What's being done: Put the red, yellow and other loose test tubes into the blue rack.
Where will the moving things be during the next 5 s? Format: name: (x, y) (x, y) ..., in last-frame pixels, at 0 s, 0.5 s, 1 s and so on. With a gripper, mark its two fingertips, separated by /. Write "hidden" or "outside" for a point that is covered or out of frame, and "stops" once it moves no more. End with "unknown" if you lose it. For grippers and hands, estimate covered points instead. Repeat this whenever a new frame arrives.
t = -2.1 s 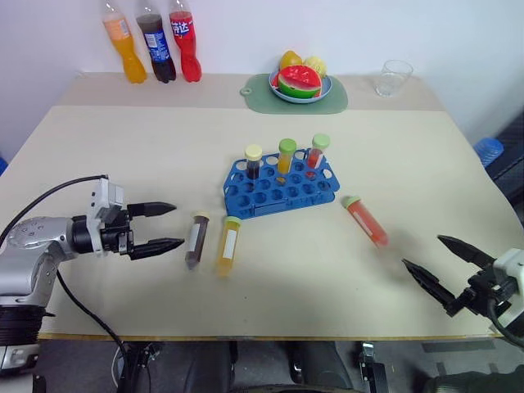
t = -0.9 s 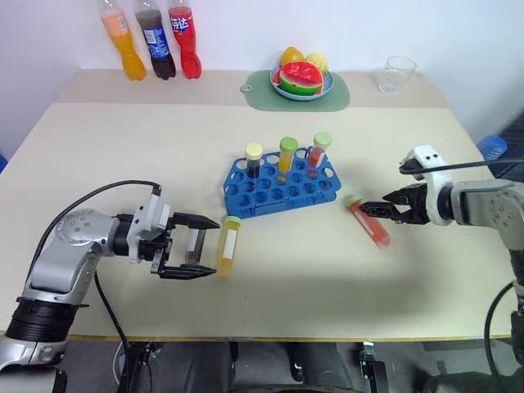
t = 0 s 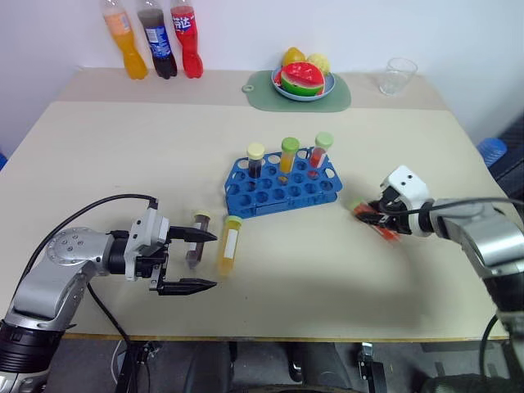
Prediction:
red test tube with green cap: (376, 221) (355, 151) (334, 159) (329, 159) (326, 159) (321, 159) (323, 160) (324, 160) (328, 162) (332, 172) (327, 176)
left gripper: (218, 238)/(218, 283) (225, 225)/(228, 268) (225, 221)/(229, 263) (225, 218)/(231, 259) (225, 214)/(233, 253) (226, 211)/(235, 249) (228, 214)/(237, 252) (228, 219)/(237, 258) (228, 217)/(238, 256) (229, 216)/(239, 255) (210, 201)/(227, 225)
right gripper: (355, 215)/(367, 204) (341, 140)/(363, 133) (323, 147)/(345, 142) (320, 154)/(346, 146) (317, 163)/(351, 150) (316, 169)/(351, 153) (311, 165)/(338, 150) (314, 161)/(332, 153) (318, 164)/(336, 156) (319, 173)/(343, 164) (328, 201)/(355, 179)

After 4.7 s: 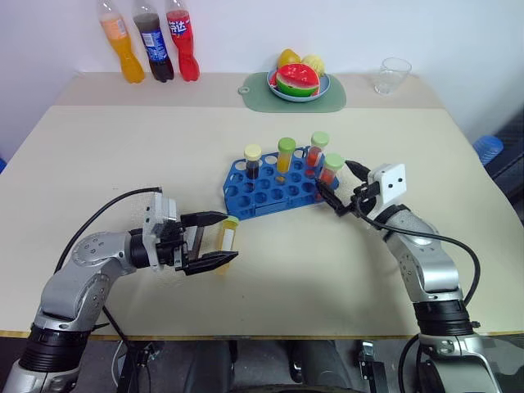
red test tube with green cap: (327, 176) (326, 175) (328, 176) (329, 176) (331, 176) (331, 176) (332, 176) (333, 176) (337, 177) stops
yellow test tube with green cap: (228, 246) (228, 246) (228, 246) (228, 246) (228, 246) (228, 246) (219, 246) (246, 230) (292, 166) (299, 165) (302, 179)
left gripper: (229, 215)/(239, 253) (196, 191)/(219, 207) (201, 206)/(228, 213) (208, 218)/(237, 217) (217, 222)/(248, 225) (220, 227)/(241, 231) (219, 230)/(233, 233) (248, 208)/(257, 216) (287, 147)/(297, 156) (297, 148)/(306, 162) (300, 163)/(309, 178)
right gripper: (314, 178)/(345, 160) (337, 217)/(361, 191) (321, 247)/(337, 212) (307, 271)/(318, 230) (304, 266)/(318, 228) (304, 266)/(318, 228) (304, 263)/(319, 224) (305, 257)/(321, 220) (312, 247)/(333, 215) (318, 250)/(342, 220) (332, 256)/(361, 230)

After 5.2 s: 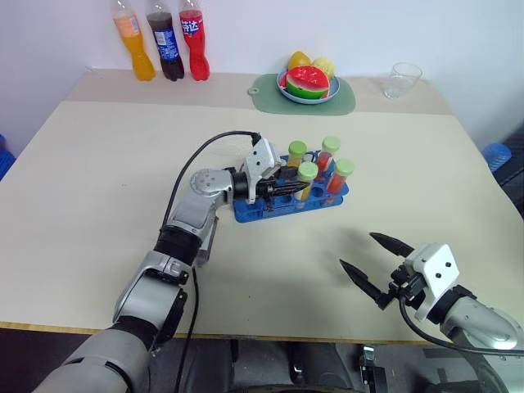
dark brown test tube with cream cap: (206, 240) (211, 240) (222, 241) (224, 241) (224, 241) (231, 222) (240, 199) (260, 180) (274, 184) (279, 178) (279, 179)
left gripper: (301, 169)/(310, 183) (304, 124)/(318, 161) (224, 166)/(232, 173) (219, 232)/(227, 229) (215, 228)/(244, 235) (227, 206)/(249, 215) (241, 181)/(254, 192) (260, 158)/(270, 171) (276, 165)/(286, 179) (281, 160)/(290, 174) (281, 162)/(291, 176)
right gripper: (339, 259)/(369, 233) (337, 251)/(366, 225) (318, 249)/(340, 219) (306, 257)/(326, 226) (306, 274)/(326, 240) (311, 276)/(329, 239) (312, 269)/(328, 232) (315, 265)/(332, 230) (318, 263)/(338, 228) stops

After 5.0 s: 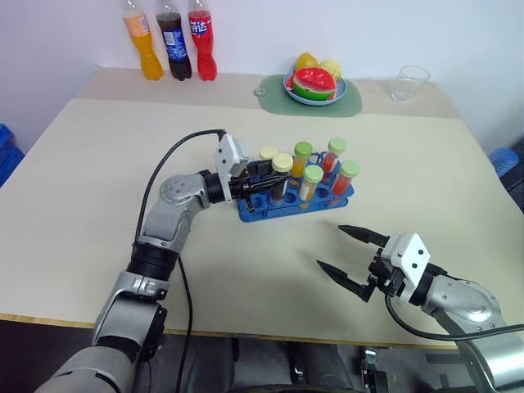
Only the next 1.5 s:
dark brown test tube with cream cap: (279, 179) (274, 185) (272, 196) (269, 196)
left gripper: (281, 162)/(291, 176) (275, 170)/(284, 183) (278, 173)/(292, 203) (219, 178)/(236, 208)
right gripper: (316, 260)/(337, 226) (316, 260)/(337, 225) (317, 260)/(337, 226) (344, 249)/(373, 223)

